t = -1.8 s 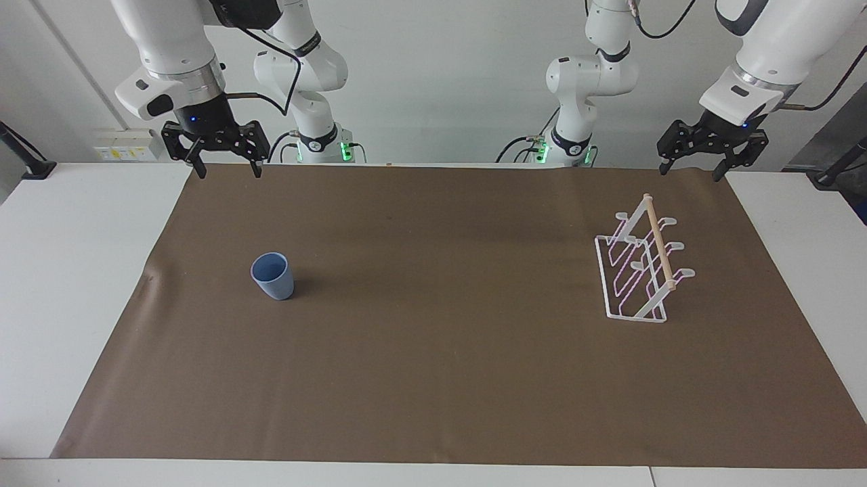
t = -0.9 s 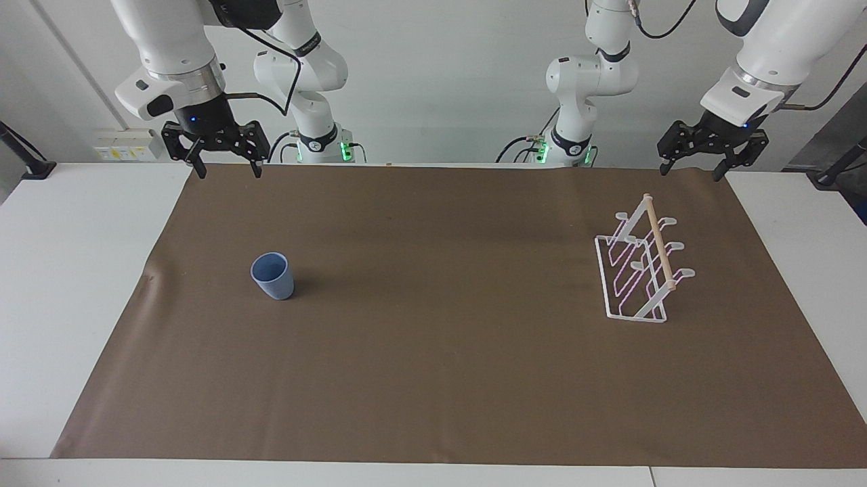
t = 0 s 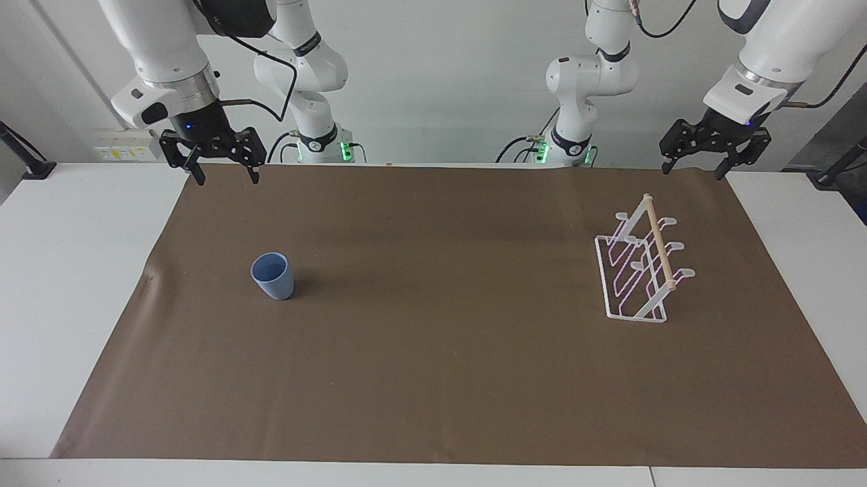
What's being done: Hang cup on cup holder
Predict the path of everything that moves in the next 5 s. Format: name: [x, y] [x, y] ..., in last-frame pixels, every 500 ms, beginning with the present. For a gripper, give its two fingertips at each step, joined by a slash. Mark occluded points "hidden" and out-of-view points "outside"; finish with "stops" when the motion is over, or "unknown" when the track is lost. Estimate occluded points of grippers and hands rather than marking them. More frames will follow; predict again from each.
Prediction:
blue cup: [272, 276] [272, 276] [272, 276] [272, 276] [272, 276] [272, 276] [273, 277] [291, 266] [347, 246] [391, 214] [434, 184]
robot's right gripper: [204, 182]/[254, 181] [218, 229]/[265, 226] [221, 267]/[264, 262] [225, 277]/[267, 271] [234, 279]/[268, 274] [249, 279]/[256, 278] [250, 275]/[252, 275] [267, 265]/[269, 264] [321, 251]/[323, 250] [363, 222]/[364, 221] [416, 192]/[417, 191]

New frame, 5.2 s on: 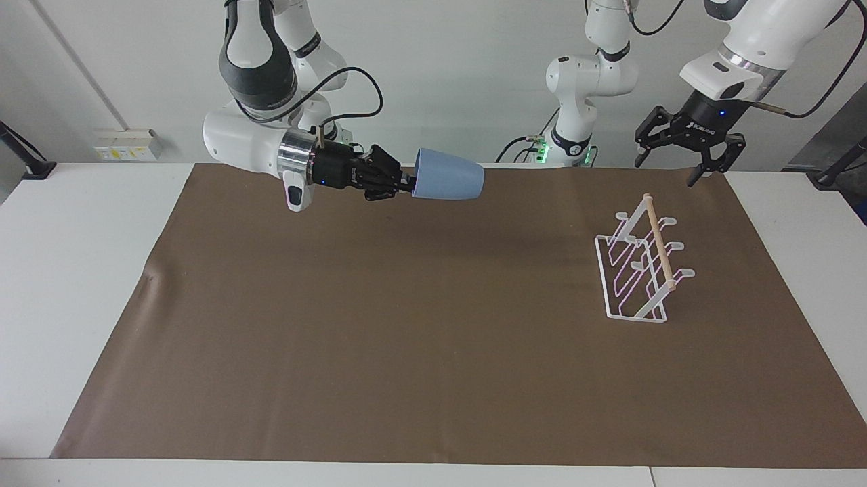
blue cup: [447, 176] [455, 177] [457, 176] [457, 176] [457, 176] [456, 176] [455, 176] [451, 179] [460, 188] [498, 205] [550, 224]
robot's left gripper: [641, 164]/[689, 181] [553, 156]/[592, 187] [513, 146]/[543, 179] [493, 146]/[516, 177] [472, 152]/[491, 184] [455, 163]/[471, 194] [443, 170]/[458, 197] [441, 170]/[459, 198] [442, 178]/[460, 204] [483, 197]/[502, 222] [542, 214]/[562, 237]
robot's right gripper: [423, 188]/[423, 187] [431, 189]/[431, 188] [433, 188]/[433, 187] [432, 188]/[432, 187] [432, 188]/[432, 187] [432, 187]/[432, 186] [430, 188]/[430, 187] [428, 189]/[429, 187] [414, 199]/[417, 182] [362, 230]/[378, 211] [302, 253]/[334, 241]

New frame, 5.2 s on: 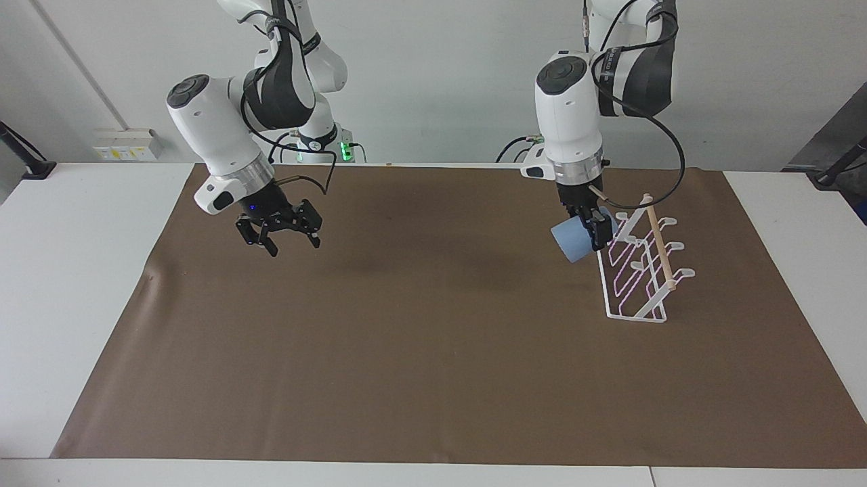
blue cup: [581, 235] [624, 240] [641, 243] [642, 250] [643, 253] [644, 253] [647, 252] [652, 254] [651, 261] [639, 271] [627, 281]
robot's left gripper: [579, 226]/[599, 248] [622, 230]/[641, 252] [643, 235]/[657, 259] [650, 240]/[661, 265] [650, 242]/[659, 267] [651, 243]/[659, 268] [654, 241]/[662, 267] [656, 241]/[664, 267] [657, 252]/[665, 277] [649, 255]/[657, 280] [641, 249]/[653, 279]
robot's right gripper: [279, 254]/[318, 245] [265, 228]/[310, 225] [221, 177]/[272, 178] [220, 177]/[270, 179] stops

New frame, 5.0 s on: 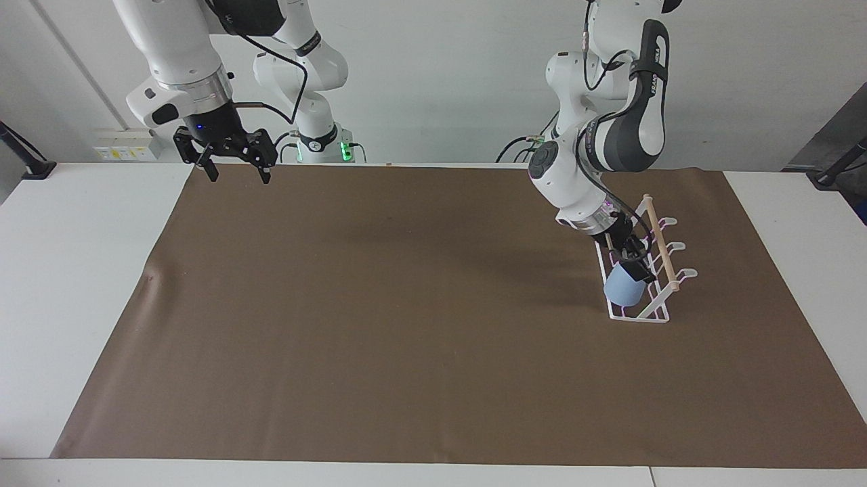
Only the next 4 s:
robot's left gripper: [643, 250]/[654, 280] [628, 232]/[653, 260] [598, 212]/[641, 229] [629, 202]/[678, 213] [648, 189]/[697, 192] [658, 186]/[706, 188] [676, 184]/[725, 185] stops

